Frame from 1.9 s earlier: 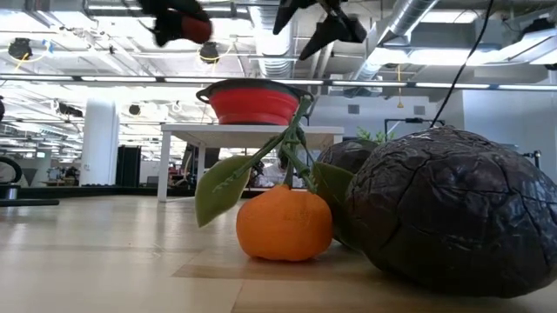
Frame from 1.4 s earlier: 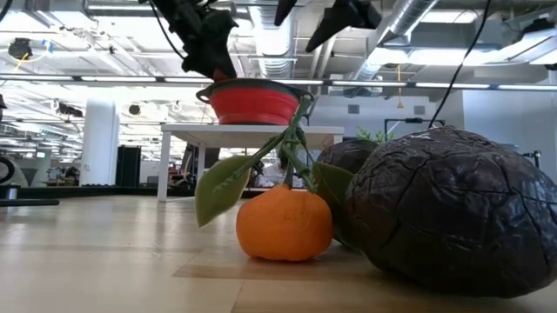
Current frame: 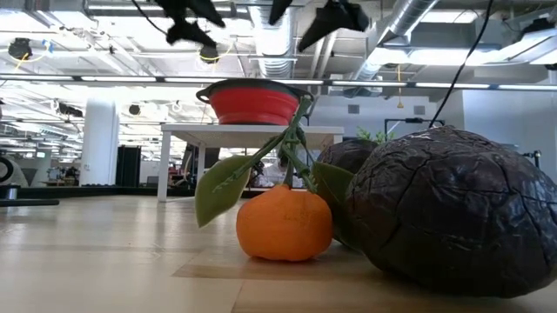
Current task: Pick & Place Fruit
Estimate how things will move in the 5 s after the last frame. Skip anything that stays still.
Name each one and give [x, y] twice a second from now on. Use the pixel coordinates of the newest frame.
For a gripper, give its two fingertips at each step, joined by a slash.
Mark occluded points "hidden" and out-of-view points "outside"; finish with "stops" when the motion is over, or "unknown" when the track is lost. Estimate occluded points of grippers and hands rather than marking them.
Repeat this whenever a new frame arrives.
dark avocado: [359, 193] [359, 193] [359, 193] [359, 193] [352, 188] [261, 52] [244, 33] [252, 59] hidden hidden hidden
robot's left gripper: [217, 46]/[225, 29] [181, 1]/outside [165, 25]/outside [164, 24]/outside [164, 25]/outside [164, 25]/outside [164, 24]/outside [171, 32]/[171, 9] [177, 37]/[178, 15] stops
robot's right gripper: [271, 26]/[296, 50] [356, 20]/[360, 75] [373, 64]/[373, 126] [368, 138]/[361, 199] [337, 186]/[347, 216] outside/[238, 35] [238, 25]/[253, 43] [237, 64]/[250, 81] [238, 80]/[252, 96] [239, 79]/[259, 100] [252, 47]/[273, 67]

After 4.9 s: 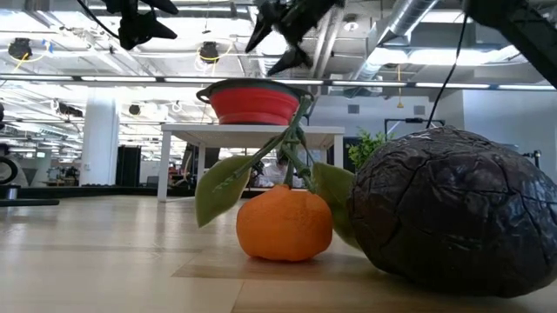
orange with stem and leaves: [283, 214] [283, 214] [283, 214] [283, 214] [283, 214] [283, 214] [286, 214] [268, 155] [227, 30] [236, 52] [258, 76]
robot's left gripper: [176, 37]/[178, 15] [176, 33]/[174, 10] [169, 20]/outside [157, 9]/outside [154, 5]/outside stops
robot's right gripper: [247, 52]/[267, 74] [268, 44]/[295, 60] outside/[330, 56] [229, 118]/[328, 141] [249, 120]/[306, 134] [269, 134]/[315, 144] [277, 143]/[314, 151] [269, 130]/[272, 131] outside [246, 37]/[247, 38] [262, 62]/[265, 63]

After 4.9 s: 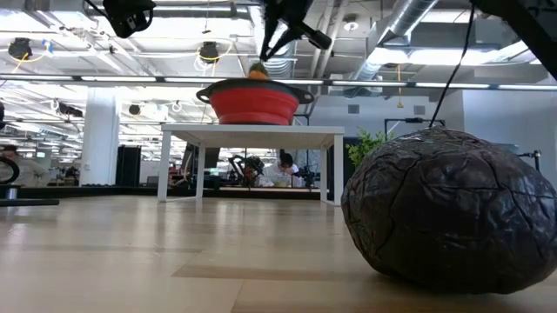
orange with stem and leaves: [259, 75] [255, 80] [252, 84] [252, 84] [252, 84] [252, 84] hidden hidden [252, 84] stops
dark wrinkled avocado: [451, 210] [451, 210] [451, 210] [451, 210] [451, 210] [451, 210] [445, 208] [306, 145] hidden hidden hidden
robot's left gripper: [154, 6]/outside [154, 7]/outside [154, 7]/outside [153, 7]/outside [153, 7]/outside [154, 10]/outside [154, 10]/outside [154, 11]/outside outside outside outside
robot's right gripper: [261, 59]/[264, 61] [261, 62]/[270, 67] [262, 51]/[282, 64] outside outside/[364, 6] [372, 114]/[512, 139] [346, 243]/[477, 234] [245, 163]/[329, 185] outside outside outside

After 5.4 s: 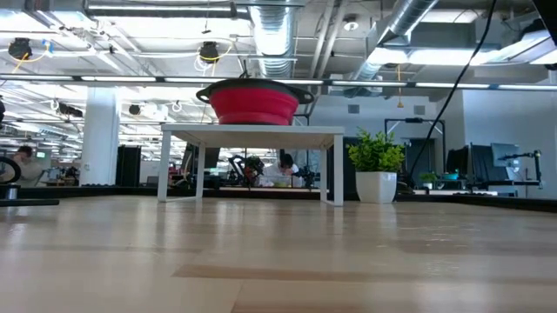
dark wrinkled avocado: hidden hidden hidden [195, 20] [218, 58] [230, 78] [233, 81] stops
robot's left gripper: outside outside outside [210, 40]/[204, 27] [232, 77]/[241, 67] [237, 90]/[247, 81] [226, 56]/[236, 39] [122, 64]/[116, 33] outside outside outside
robot's right gripper: outside outside outside [277, 16]/[297, 62] [284, 95]/[319, 140] [296, 94]/[335, 139] [374, 92]/[393, 115] [364, 90]/[382, 105] [334, 87]/[350, 104] stops

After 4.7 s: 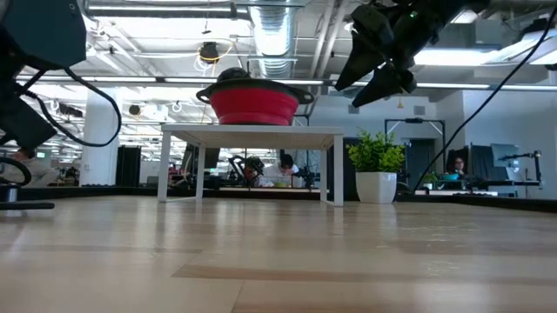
black-handled utensil: [21, 206] [34, 204] [34, 204] hidden hidden hidden hidden hidden hidden hidden [347, 74]
robot's left gripper: outside outside outside outside [28, 122]/[34, 111] outside outside outside outside outside outside
robot's right gripper: [334, 89]/[350, 104] [334, 89]/[350, 104] [335, 88]/[350, 104] [334, 88]/[350, 103] [336, 30]/[347, 59] outside outside outside outside outside [360, 89]/[368, 91]

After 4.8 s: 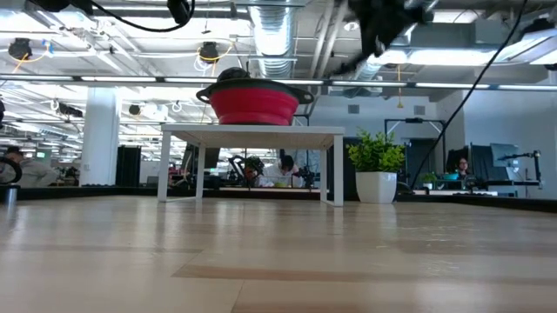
black-handled utensil: [351, 64] [341, 89] [330, 113] [326, 123] stops
robot's left gripper: outside outside outside outside outside outside outside [223, 1]/outside [222, 5]/outside stops
robot's right gripper: [364, 56]/[372, 58] [332, 103]/[340, 106] [319, 116]/[329, 119] [316, 117]/[326, 120] [354, 80]/[361, 85] [372, 17]/[372, 18] outside outside outside outside/[455, 2] [442, 48]/[439, 52]

